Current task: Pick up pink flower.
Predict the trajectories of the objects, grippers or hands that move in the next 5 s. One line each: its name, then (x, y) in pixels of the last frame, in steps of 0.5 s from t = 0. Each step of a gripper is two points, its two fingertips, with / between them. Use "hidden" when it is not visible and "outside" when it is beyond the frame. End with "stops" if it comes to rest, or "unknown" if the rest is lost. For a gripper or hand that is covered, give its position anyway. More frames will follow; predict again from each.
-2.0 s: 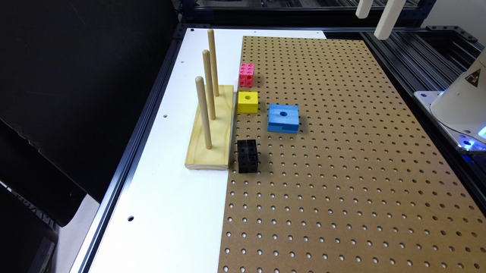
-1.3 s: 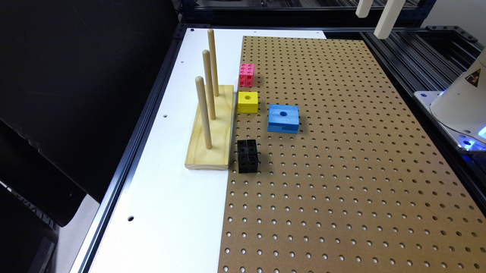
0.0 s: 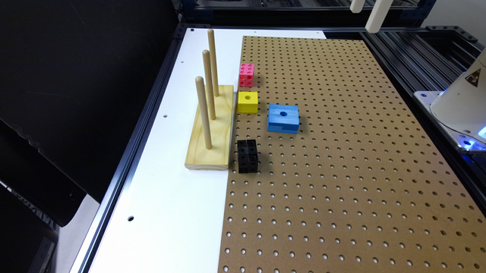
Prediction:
white robot gripper: (371, 31)/(355, 11) (355, 31)/(342, 11) (342, 27)/(331, 8) (326, 22)/(317, 4) (312, 19)/(305, 2) (298, 16)/(294, 1) (286, 12)/(283, 0) (277, 7)/(275, 0) (275, 6)/(273, 0) (275, 4)/(273, 0) (271, 18)/(269, 2)

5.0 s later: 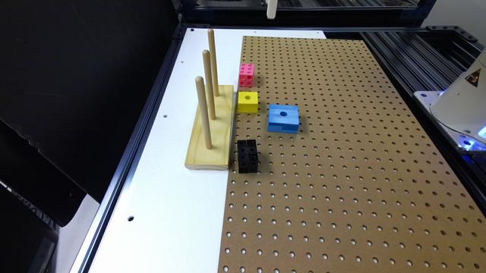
pink building block: (247, 75) (247, 75) (247, 75) (247, 75) (247, 75) (247, 75) (247, 75) (247, 75) (247, 76) (247, 70) (248, 55)
white robot gripper: (271, 18)/(269, 2) (266, 36)/(264, 19) (261, 46)/(260, 29) (257, 52)/(256, 35) (252, 63)/(252, 47) (250, 67)/(250, 50) (248, 78)/(248, 60) (248, 82)/(248, 66) (247, 87)/(247, 72) (247, 84)/(247, 69) (248, 69)/(248, 54)

